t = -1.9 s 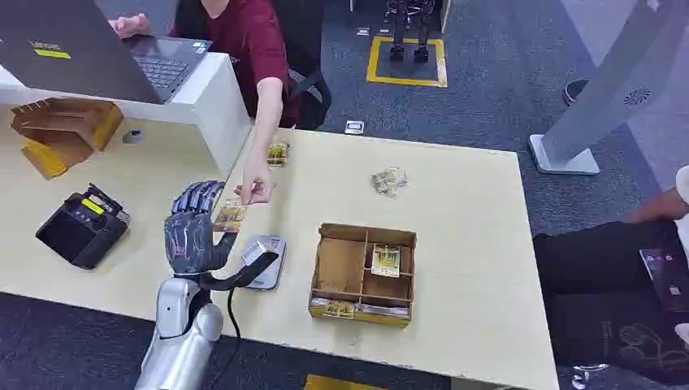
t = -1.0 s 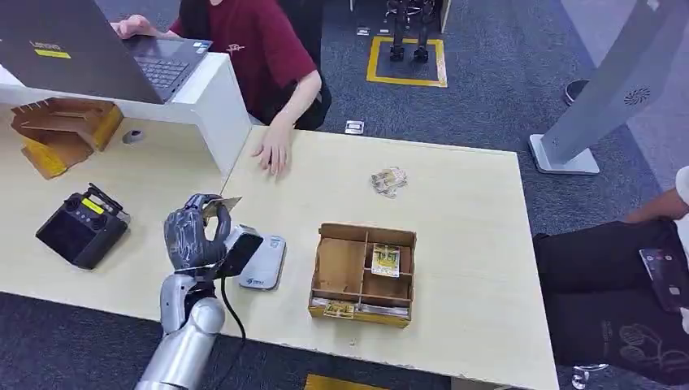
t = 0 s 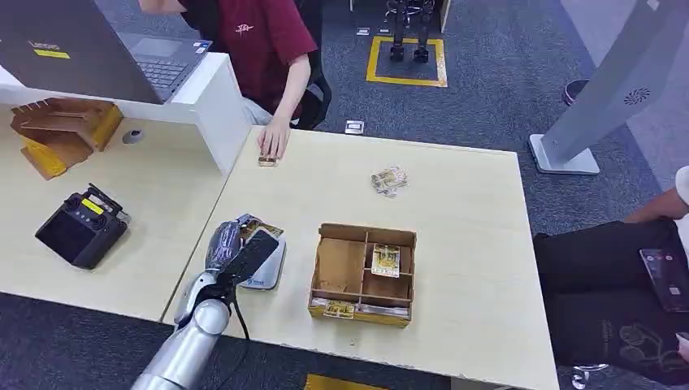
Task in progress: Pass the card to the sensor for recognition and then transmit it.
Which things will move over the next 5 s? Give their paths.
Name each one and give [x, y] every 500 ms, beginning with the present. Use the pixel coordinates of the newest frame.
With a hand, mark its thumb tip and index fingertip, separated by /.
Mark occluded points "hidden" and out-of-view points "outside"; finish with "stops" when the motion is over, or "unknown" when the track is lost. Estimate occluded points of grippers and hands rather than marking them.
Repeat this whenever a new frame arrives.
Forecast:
yellow printed card: [263, 229] [256, 239] [248, 242] [241, 245] [243, 247] [246, 249] [242, 248] [226, 227] [210, 205] [210, 185] [208, 178]
stack of yellow cards: [268, 155] [264, 153] [257, 151] [250, 150] [249, 150] [249, 150] [249, 150] [249, 150] [249, 150] [249, 150] hidden
robot hand: [251, 228]/[253, 219] [246, 239]/[248, 231] [243, 243]/[245, 234] [240, 247]/[242, 237] [243, 249]/[242, 238] [251, 250]/[245, 238] [247, 251]/[242, 239] [229, 229]/[219, 219] [211, 206]/[196, 197] [212, 187]/[198, 177] [209, 181]/[197, 170]
right hand of person in red: [259, 143]/[264, 156] [259, 140]/[263, 153] [253, 135]/[257, 150] [246, 131]/[251, 148] [250, 136]/[249, 150] [237, 147]/[234, 161] [238, 149]/[239, 161] [234, 137]/[237, 148] [230, 124]/[233, 133] [228, 129]/[231, 138] [223, 155]/[233, 168]
left hand of person in red: [151, 3]/[141, 0] [148, 4]/[138, 0] [154, 4]/[143, 0] [161, 3]/[148, 0] [166, 3]/[152, 0] outside outside outside outside outside outside
bystander's hand: [677, 337]/[680, 352] [679, 353]/[682, 366] [671, 351]/[665, 367] [664, 348]/[647, 368] [662, 341]/[643, 361] [630, 350]/[616, 370] [670, 337]/[649, 360] [667, 318]/[648, 340] [660, 300]/[643, 322] [638, 293]/[625, 314] [633, 288]/[619, 307]

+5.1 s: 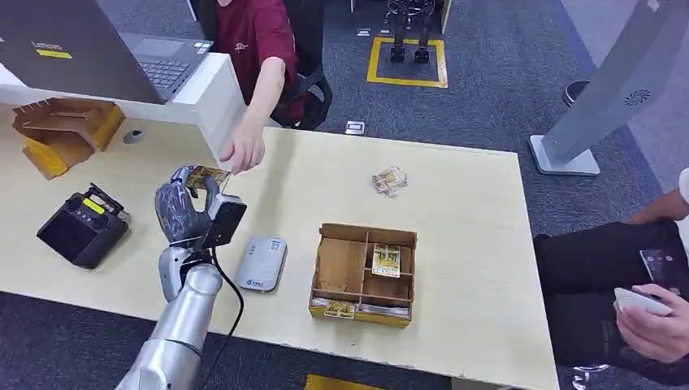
yellow printed card: [208, 178] [224, 161] [247, 151] stops
robot hand: [209, 180]/[197, 169] [238, 186]/[209, 154] [287, 223]/[252, 165] [318, 278]/[306, 211] [334, 325]/[341, 266] [340, 345]/[356, 294] [340, 346]/[359, 300] [341, 342]/[360, 298] [343, 338]/[361, 295] [345, 331]/[356, 301] [341, 320]/[345, 310]
right hand of person in red: [222, 158]/[234, 172] [239, 155]/[246, 159] [251, 137]/[256, 146] [248, 138]/[251, 149] [247, 139]/[250, 149] [246, 140]/[250, 149] [245, 143]/[247, 153] [238, 153]/[235, 166] stops
bystander's hand: [633, 288]/[618, 306] [657, 280]/[636, 306] outside outside outside outside outside outside outside outside outside

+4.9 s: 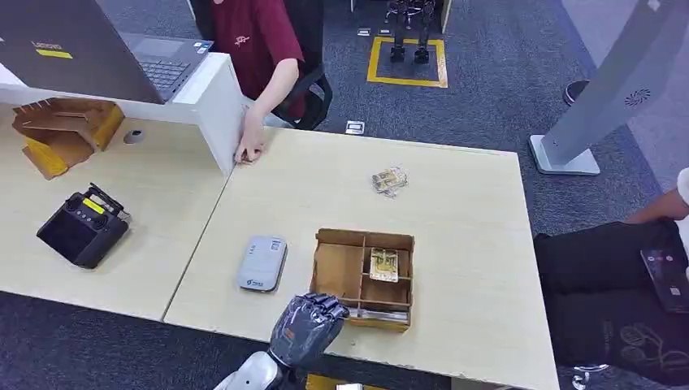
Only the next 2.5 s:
robot hand: [341, 321]/[347, 311] [340, 318]/[340, 307] [319, 251]/[322, 241] [297, 193]/[302, 185] [271, 174]/[275, 165] [255, 163]/[258, 153]
right hand of person in red: [239, 151]/[237, 162] [239, 152]/[238, 165] [245, 145]/[244, 159] [249, 141]/[250, 157] [245, 147]/[254, 164] [243, 151]/[256, 168]
bystander's hand: outside outside outside [682, 257]/[674, 271] [668, 271]/[659, 282] [660, 279]/[650, 289]

